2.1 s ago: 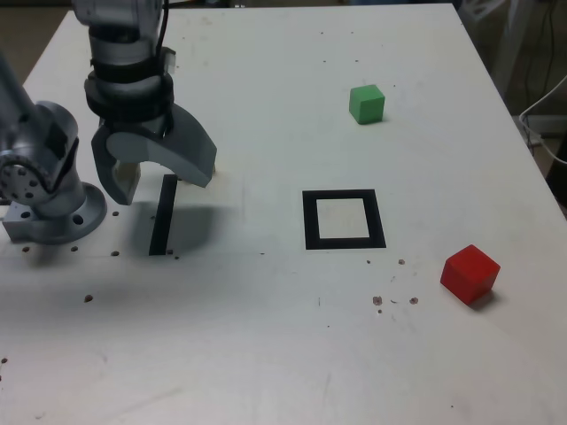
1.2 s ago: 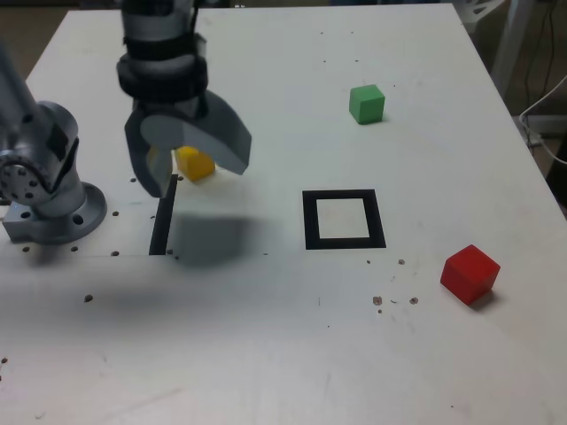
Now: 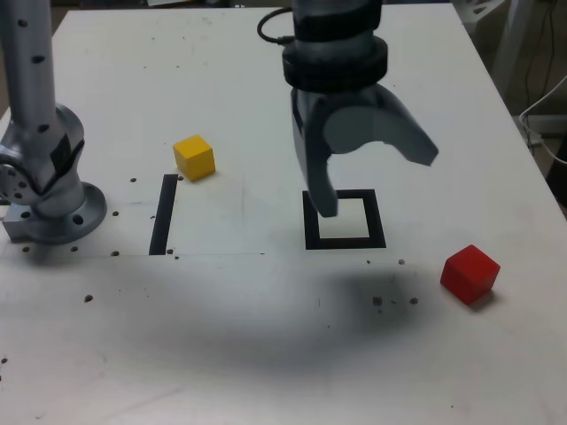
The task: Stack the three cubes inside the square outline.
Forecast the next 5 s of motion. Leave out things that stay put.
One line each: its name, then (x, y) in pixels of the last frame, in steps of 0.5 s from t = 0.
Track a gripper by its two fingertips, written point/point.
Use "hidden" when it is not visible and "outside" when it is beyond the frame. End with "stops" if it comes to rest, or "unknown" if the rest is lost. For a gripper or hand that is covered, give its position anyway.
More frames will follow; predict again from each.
red cube: (470, 274) (470, 274) (470, 274) (470, 274) (470, 274) (469, 275) (461, 275) (442, 253) (387, 222) (344, 195) (342, 201)
gripper: (422, 190)/(330, 202) (484, 211)/(402, 237) (510, 204)/(433, 233) (493, 219)/(425, 245) (495, 250)/(439, 273) (482, 277)/(441, 293) (475, 281)/(443, 295) (452, 253)/(426, 262) (384, 212)/(360, 215) (347, 195)/(323, 196) (347, 204)/(324, 204)

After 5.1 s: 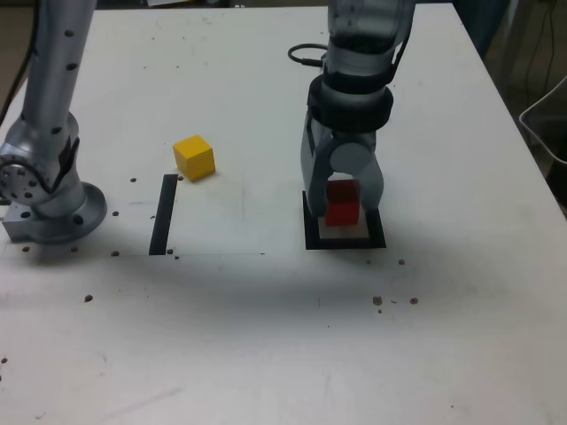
red cube: (341, 203) (347, 206) (347, 211) stops
yellow cube: (194, 158) (194, 158) (194, 158) (194, 158) (194, 158) (194, 158) (195, 158) (199, 157) (204, 156) (230, 140) (262, 120)
gripper: (350, 207)/(327, 207) (375, 212)/(332, 211) (388, 211)/(325, 208) (380, 174)/(300, 176) (316, 123)/(245, 136) (254, 124)/(191, 135) (228, 143)/(169, 152) (217, 162)/(173, 168) (203, 165)/(185, 168) (201, 155)/(196, 156) (247, 127)/(244, 127)

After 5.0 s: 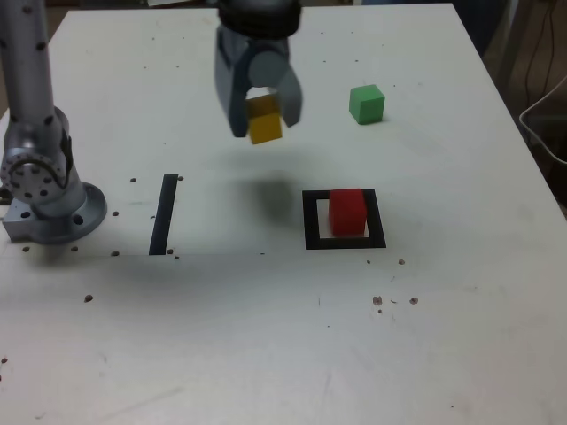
yellow cube: (262, 120) (348, 120) (346, 149) (345, 171) (346, 181) (348, 185) stops
gripper: (247, 127)/(244, 127) (329, 129)/(326, 129) (332, 159)/(329, 159) (324, 176)/(319, 176) (333, 189)/(326, 189) (347, 194)/(329, 192) (397, 194)/(322, 189) (402, 175)/(325, 173) (400, 104)/(327, 109) (403, 90)/(343, 92) (398, 96)/(345, 97)

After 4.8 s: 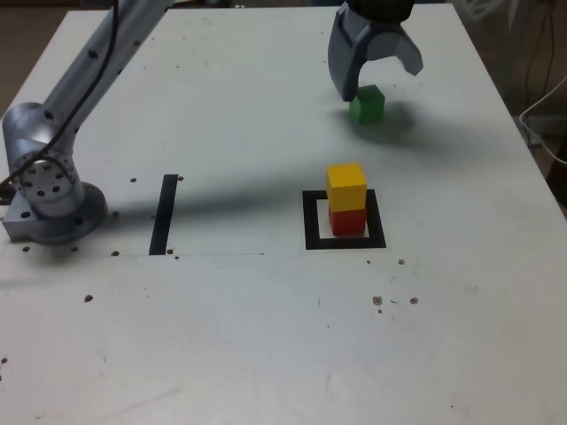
green cube: (367, 104) (367, 104) (368, 104) (373, 104) (378, 104) stops
gripper: (403, 89)/(347, 91) (397, 114)/(346, 113) (375, 114)/(345, 114) (368, 110)/(358, 111) (367, 92)/(367, 92) (371, 91)/(363, 91) (415, 37)/(353, 49) (419, 60)/(359, 71) (418, 79)/(359, 87) (411, 102)/(357, 107) (400, 112)/(364, 116)

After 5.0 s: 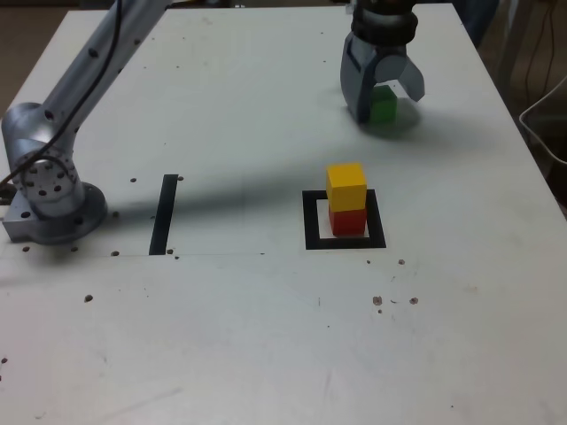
green cube: (379, 104) (379, 104) (379, 104) (377, 77) (371, 84) (339, 115) (335, 138) (340, 150) (343, 156) (345, 160) (347, 165)
gripper: (400, 112)/(364, 116) (381, 115)/(364, 117) (376, 111)/(366, 112) (374, 87)/(364, 89) (366, 97)/(355, 97) (329, 131)/(318, 130) (328, 151)/(317, 150) (339, 163)/(324, 163) (350, 169)/(325, 168) (399, 172)/(325, 168) (401, 169)/(320, 164)

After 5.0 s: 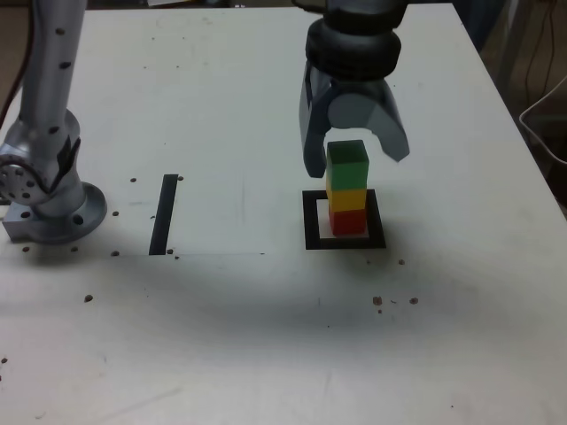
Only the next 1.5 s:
gripper: (401, 169)/(320, 164) (396, 161)/(312, 156) (380, 147)/(293, 143) (285, 145)/(196, 134)

